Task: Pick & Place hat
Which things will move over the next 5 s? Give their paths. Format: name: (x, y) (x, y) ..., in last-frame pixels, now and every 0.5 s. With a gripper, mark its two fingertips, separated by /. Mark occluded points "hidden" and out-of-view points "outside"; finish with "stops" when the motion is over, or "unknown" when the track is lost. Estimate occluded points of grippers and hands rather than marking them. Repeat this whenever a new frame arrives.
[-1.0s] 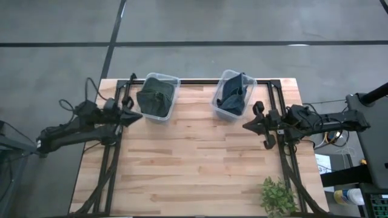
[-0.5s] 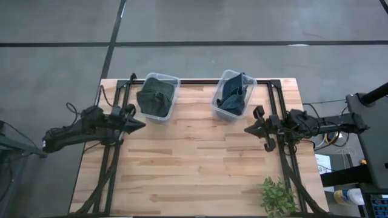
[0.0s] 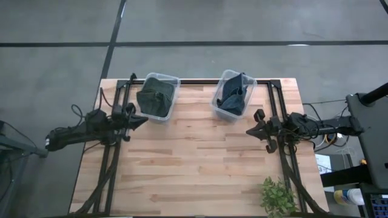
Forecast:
robot's left gripper: (149, 119)/(149, 120) (149, 131)/(149, 131) (150, 136)/(150, 136) stops
robot's right gripper: (246, 132)/(246, 132) (254, 136)/(254, 136) (250, 141)/(250, 141) stops

